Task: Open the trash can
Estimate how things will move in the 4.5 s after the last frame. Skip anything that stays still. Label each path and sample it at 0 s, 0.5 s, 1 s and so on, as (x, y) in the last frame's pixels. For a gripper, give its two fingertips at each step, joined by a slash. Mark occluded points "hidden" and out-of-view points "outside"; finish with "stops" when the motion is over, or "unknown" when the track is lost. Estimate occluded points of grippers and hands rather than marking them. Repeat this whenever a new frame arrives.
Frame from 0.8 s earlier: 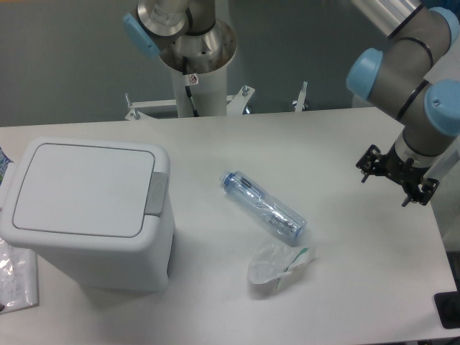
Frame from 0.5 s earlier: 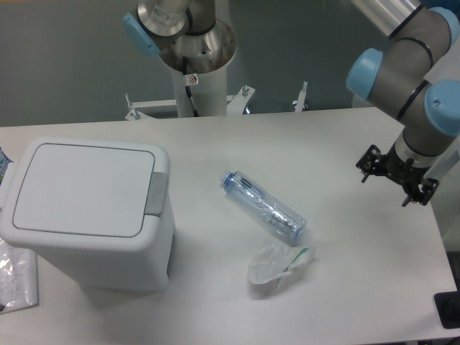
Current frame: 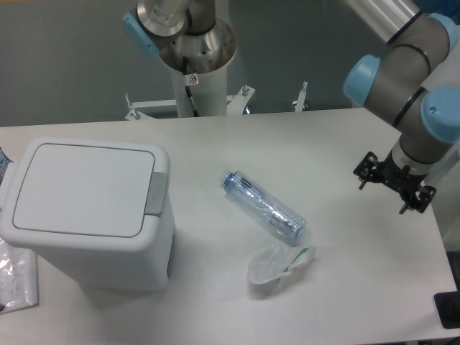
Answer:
white trash can lid: (84, 190) (84, 190) (84, 190) (84, 190) (84, 190) (84, 190) (55, 176) (17, 159) (13, 160) (13, 160)
gripper: (396, 210)/(358, 189) (379, 231)/(337, 213) (342, 252)/(293, 238) (284, 247)/(232, 232) (235, 229)/(180, 212) (209, 218)/(157, 200) (209, 220)/(157, 203) (209, 220)/(157, 202) (281, 230)/(228, 214) (354, 244)/(310, 224)

